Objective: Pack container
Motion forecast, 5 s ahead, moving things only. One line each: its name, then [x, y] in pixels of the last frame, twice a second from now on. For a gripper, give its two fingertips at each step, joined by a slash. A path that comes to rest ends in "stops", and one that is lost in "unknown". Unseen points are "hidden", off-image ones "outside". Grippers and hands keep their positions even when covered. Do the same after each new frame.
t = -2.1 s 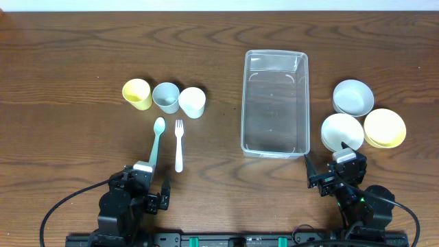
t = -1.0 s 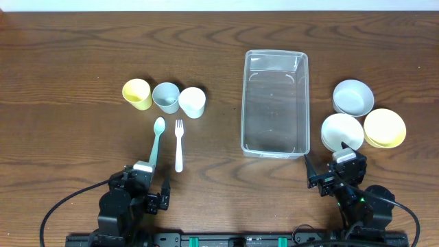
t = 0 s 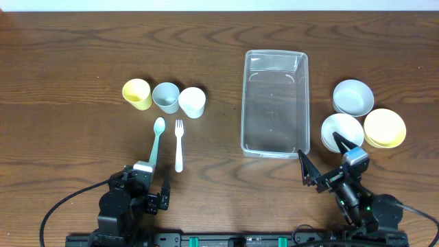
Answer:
yellow bowl: [385, 128] [385, 128] [385, 128] [385, 129] [370, 120] [331, 95] [291, 70] [270, 73] [268, 82] stops
right gripper: [299, 150]/[335, 132] [329, 117]/[349, 99] [371, 103]/[381, 84] [396, 127]/[408, 115] [379, 127]/[384, 121] [340, 105]/[345, 99] [302, 82]/[306, 76] [278, 75]/[283, 69] [306, 78]/[316, 69] [352, 97]/[362, 85] [344, 132]/[351, 127]

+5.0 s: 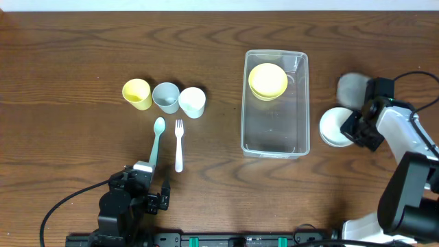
white bowl: [340, 127] [332, 105] [284, 67] [268, 79] [268, 79] [268, 79] [268, 79] [268, 79] [267, 79] stops
grey bowl: [356, 91] [366, 79] [366, 79] [366, 79] [366, 79] [365, 79] [363, 81] [345, 78] [289, 49] [264, 76] [265, 78]
right gripper: [344, 132]/[351, 127] [341, 113]/[345, 109] [293, 82]/[297, 76] [278, 75]/[283, 71] [342, 56]/[350, 41] [369, 80]/[379, 73] [367, 85]/[373, 81] [353, 83]/[358, 79] [299, 59]/[303, 54] [270, 79]/[276, 72] [283, 72]/[291, 61]

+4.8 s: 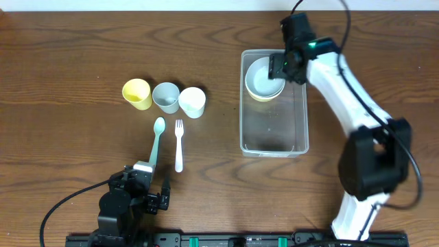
left gripper: [118, 176]/[167, 178] [118, 174]/[167, 176] [118, 175]/[167, 177] [118, 176]/[167, 179] [118, 177]/[167, 179] [118, 176]/[167, 179] [118, 176]/[167, 178] [122, 153]/[168, 154] [127, 128]/[170, 128] [129, 111]/[157, 108] [128, 100]/[135, 92]
right gripper: [271, 77]/[280, 69] [302, 64]/[307, 49] [293, 70]/[298, 58] [284, 76]/[290, 66] [292, 75]/[300, 65] [327, 65]/[337, 50] [362, 54]/[373, 35] stops

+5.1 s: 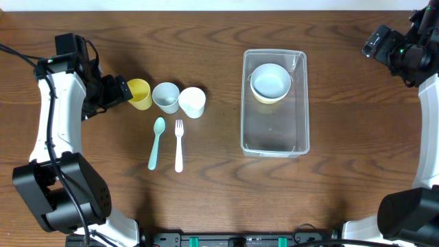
yellow cup: [137, 94] [138, 94] [139, 95] [139, 99] [154, 99] [230, 82] [262, 110] [264, 117] stops
grey cup: [166, 97] [166, 97] [166, 97] [166, 97] [166, 97] hidden [166, 97] [166, 97] [166, 97] [171, 91] [186, 72]
left gripper: [128, 98]/[131, 89] [132, 98]/[137, 90] [137, 98]/[143, 90] [136, 102]/[140, 96] [149, 102]/[153, 98] [221, 89]/[226, 83] [256, 113]/[261, 109] [216, 101]/[235, 103] [168, 85]/[194, 90] [160, 93]/[168, 87] [173, 77]/[179, 72]

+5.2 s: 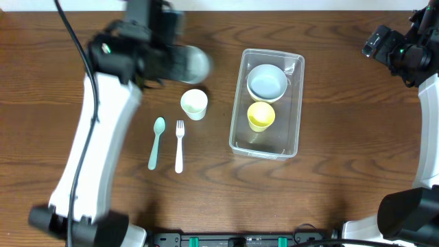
grey cup: [192, 64] [242, 91] [253, 105] [260, 113] stops
white cup: [194, 104] hidden hidden hidden [195, 105] [204, 108] [244, 109] [260, 110] stops
left gripper: [178, 70]/[184, 66] [226, 92]/[235, 90] [230, 95]/[244, 99] [213, 99]/[229, 103] [186, 103]/[197, 102] [195, 107]/[200, 104] [233, 112]/[238, 108] [245, 117]/[255, 112] [225, 118]/[241, 114] [157, 113]/[179, 114] [149, 137]/[169, 137]

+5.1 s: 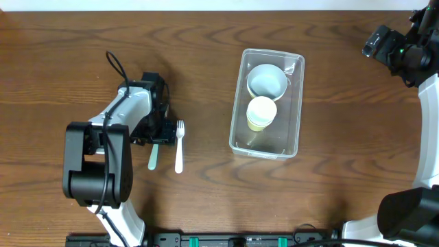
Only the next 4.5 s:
mint green spoon: [156, 143] [155, 144] [199, 119] [258, 121] [267, 140] [261, 145] stops
white fork: [180, 146] [180, 146] [180, 146] [180, 146] [180, 146] [180, 146] [179, 148] [177, 151] [195, 135] [249, 119]
left gripper: [147, 141]/[167, 142] [151, 140]/[160, 141] [193, 123]/[199, 125] [251, 124]/[256, 128] [269, 144]/[282, 143] [219, 132]/[240, 134] [184, 125]/[202, 131] [178, 137]/[188, 140] [192, 133]/[197, 134] [245, 122]/[250, 125]

